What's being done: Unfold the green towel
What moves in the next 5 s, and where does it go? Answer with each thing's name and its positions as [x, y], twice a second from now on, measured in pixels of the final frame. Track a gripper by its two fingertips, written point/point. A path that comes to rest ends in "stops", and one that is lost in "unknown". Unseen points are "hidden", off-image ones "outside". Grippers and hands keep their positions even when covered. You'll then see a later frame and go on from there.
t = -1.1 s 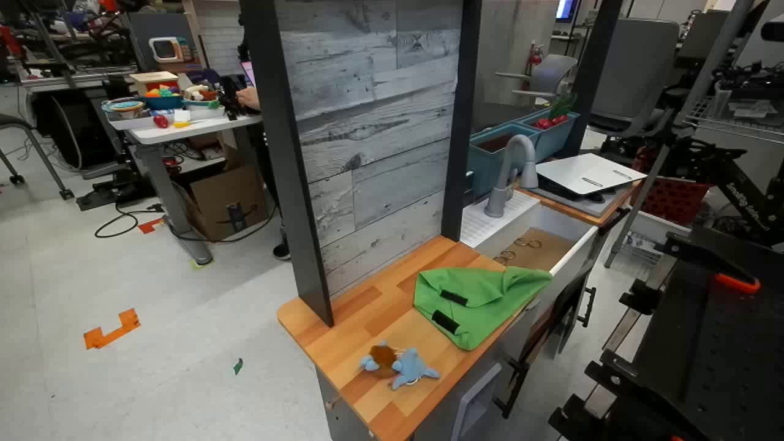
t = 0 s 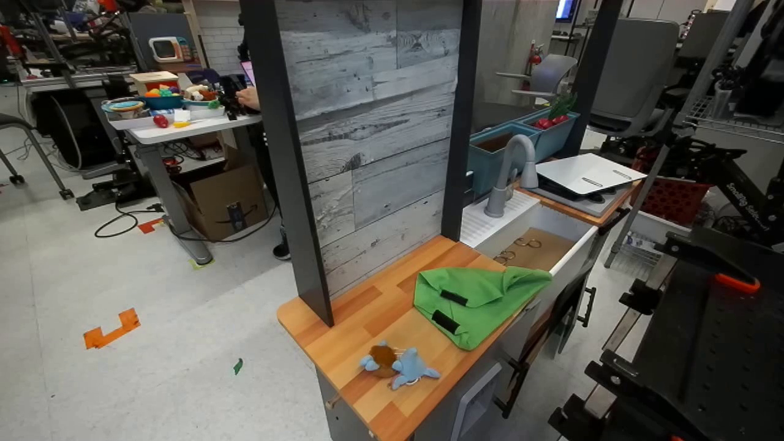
gripper: [751, 84]/[749, 112] [702, 170]/[678, 206] [708, 222]/[680, 259] [702, 221]/[674, 258] [702, 221]/[674, 258] [702, 221]/[674, 258] [696, 217]/[668, 254] [657, 196]/[631, 234] [588, 148]/[561, 177] [540, 183]/[513, 209] [512, 231]/[483, 255]

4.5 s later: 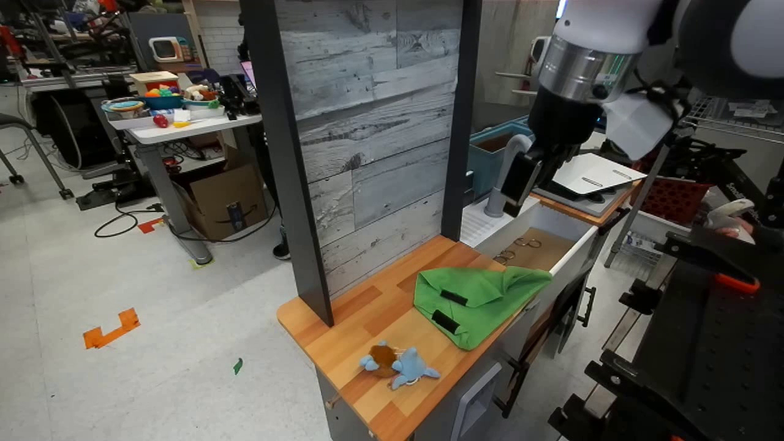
gripper: [538, 188]/[511, 214] [510, 232]/[481, 256] [504, 258]/[476, 282] [513, 281]/[487, 309] [512, 290]/[497, 306] [504, 292]/[504, 292] [499, 263]/[499, 263] [491, 228]/[491, 228] [488, 224]/[488, 224] [481, 230]/[481, 230] [474, 240]/[473, 240]

